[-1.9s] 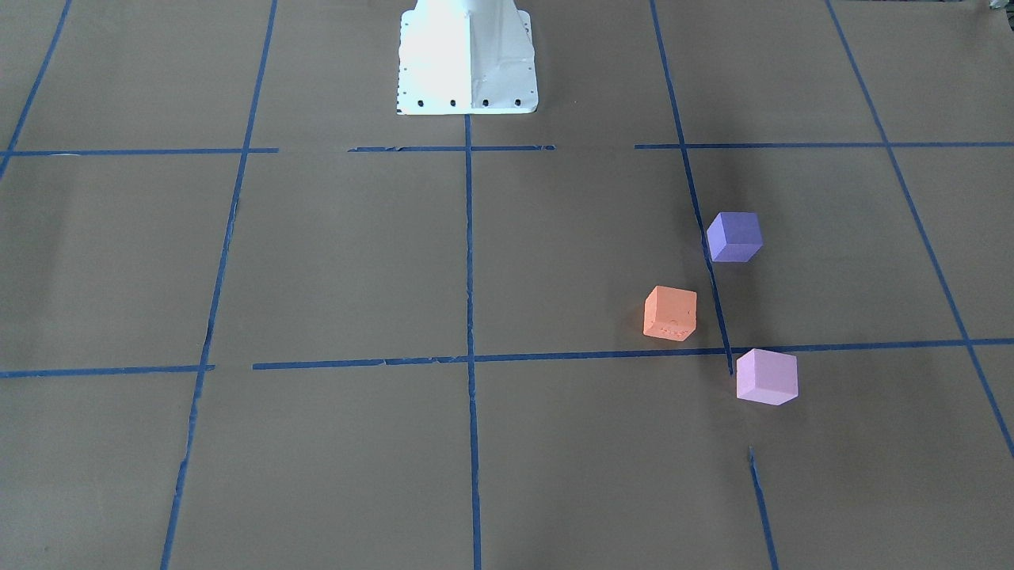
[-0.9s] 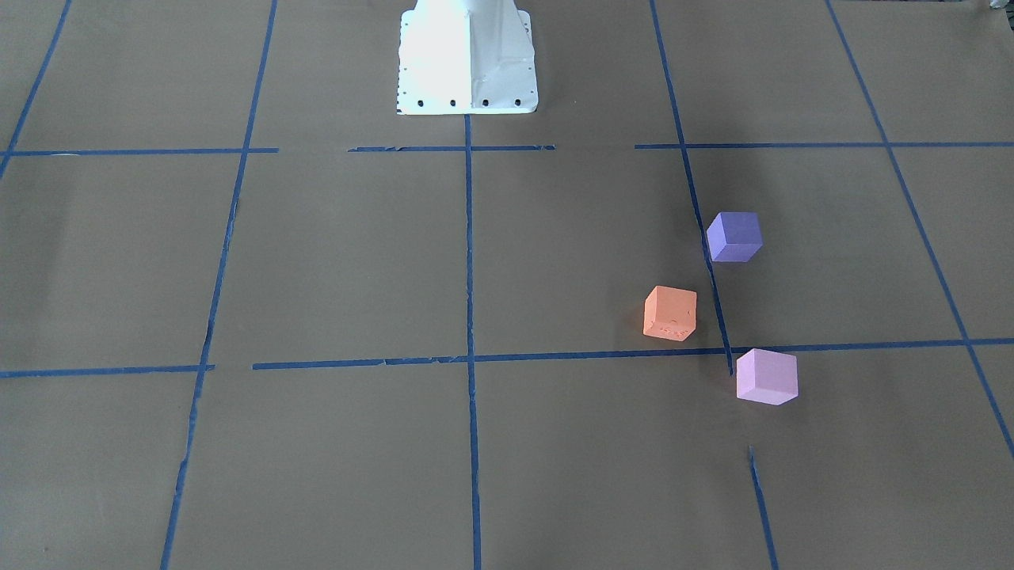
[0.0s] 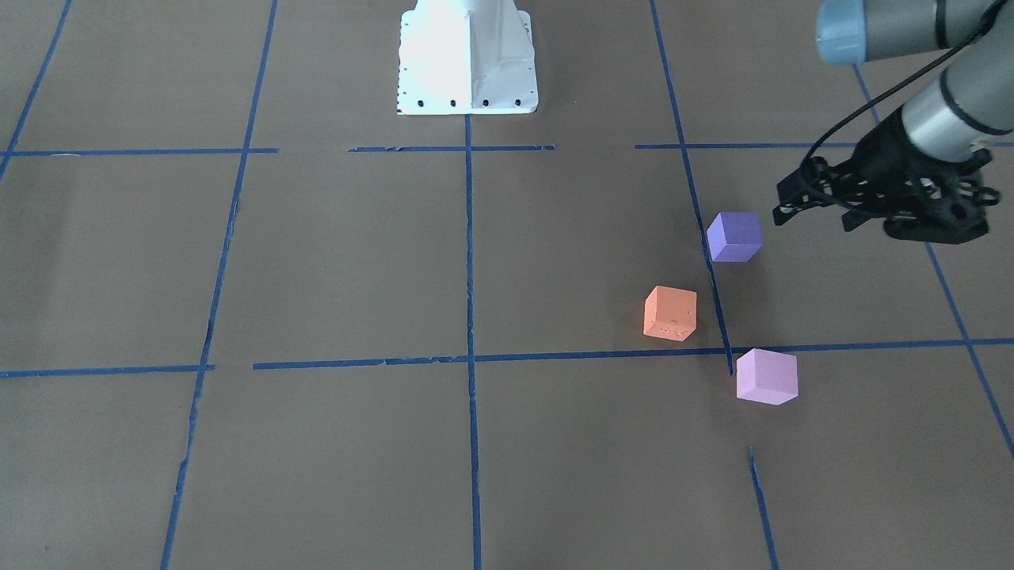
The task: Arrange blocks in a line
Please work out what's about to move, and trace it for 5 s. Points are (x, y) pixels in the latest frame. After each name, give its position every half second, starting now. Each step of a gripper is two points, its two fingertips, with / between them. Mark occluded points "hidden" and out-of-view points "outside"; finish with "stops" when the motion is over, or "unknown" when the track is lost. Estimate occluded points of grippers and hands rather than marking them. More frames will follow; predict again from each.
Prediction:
orange block: (670, 314) (670, 314) (670, 314) (670, 314) (670, 314) (670, 314) (670, 314) (670, 314) (676, 314) (694, 298) (741, 261)
robot's left gripper: (841, 225)/(777, 219) (758, 261)/(699, 255) (733, 286)/(675, 279) (715, 294)/(659, 289) (712, 301)/(656, 297) (704, 304)/(649, 300) (697, 307)/(643, 303) (696, 314)/(643, 310) (684, 316)/(648, 314) (709, 302)/(675, 300) (772, 255)/(733, 254)

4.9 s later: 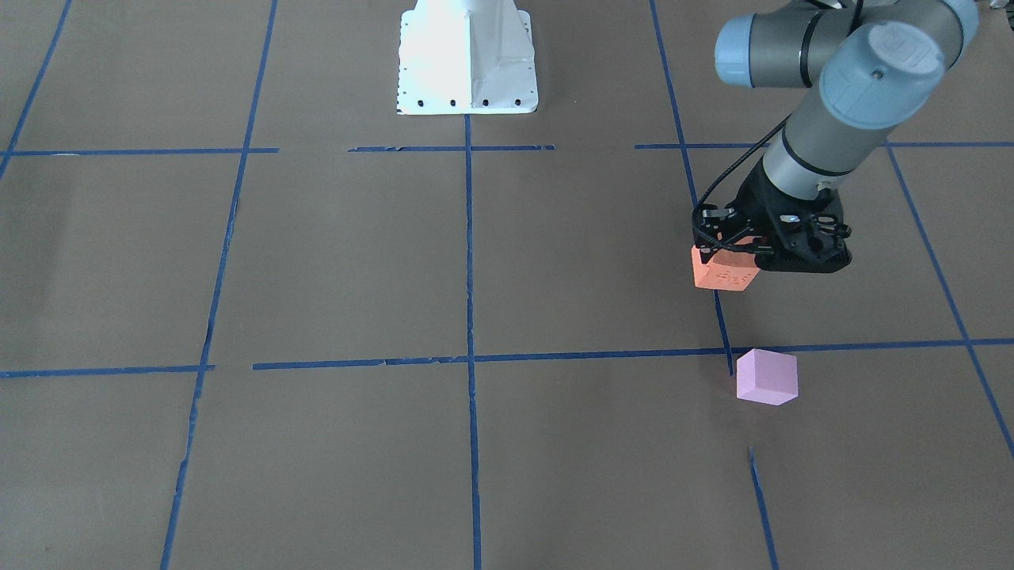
orange block: (724, 263) (787, 255) (839, 250) (801, 266) (763, 282) (753, 293) (754, 301) stops
robot's left gripper: (744, 261)/(706, 259) (859, 241)/(818, 239) (857, 250)/(820, 249) (798, 276)/(765, 276) (769, 280)/(738, 280) (766, 293)/(735, 293) (768, 300)/(738, 299) (772, 301)/(738, 300) (793, 302)/(740, 301) (851, 300)/(793, 299) (995, 264)/(925, 257)

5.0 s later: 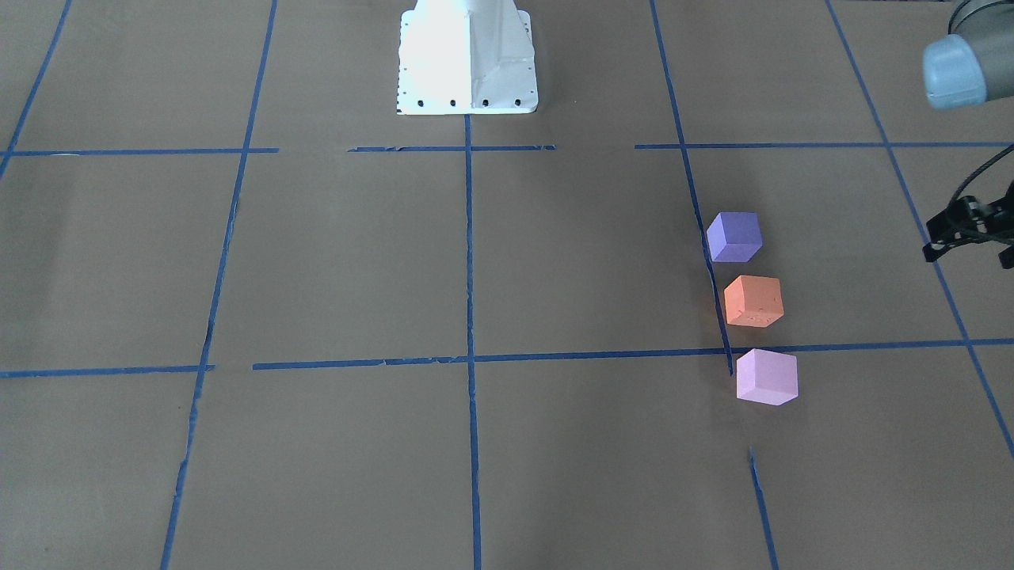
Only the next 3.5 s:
robot's left gripper: (995, 264)/(925, 257) outside outside outside outside stops

